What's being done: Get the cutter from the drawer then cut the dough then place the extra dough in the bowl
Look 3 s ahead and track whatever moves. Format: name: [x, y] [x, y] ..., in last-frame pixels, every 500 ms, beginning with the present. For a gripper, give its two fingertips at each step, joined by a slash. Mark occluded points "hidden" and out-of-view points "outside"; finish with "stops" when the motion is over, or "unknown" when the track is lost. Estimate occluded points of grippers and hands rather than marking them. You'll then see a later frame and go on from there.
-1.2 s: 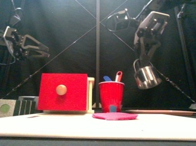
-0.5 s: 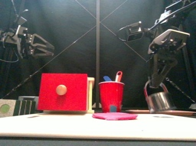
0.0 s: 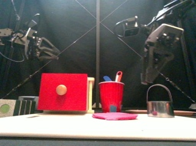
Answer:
red drawer with wooden knob: [63, 92] [63, 92] [63, 92] [63, 92] [63, 92] [64, 93] [68, 97]
robot's left gripper: [55, 58]/[57, 51] [65, 64]/[67, 60] [71, 67]/[72, 66] [80, 84]/[80, 84] [79, 91]/[79, 90] [80, 91]/[79, 90] [79, 94]/[78, 93]
robot's right gripper: [147, 74]/[142, 78] [102, 62]/[103, 67] [84, 73]/[85, 73] [76, 85]/[77, 85] [61, 87]/[61, 87] [62, 88]/[62, 88] [67, 94]/[67, 94]

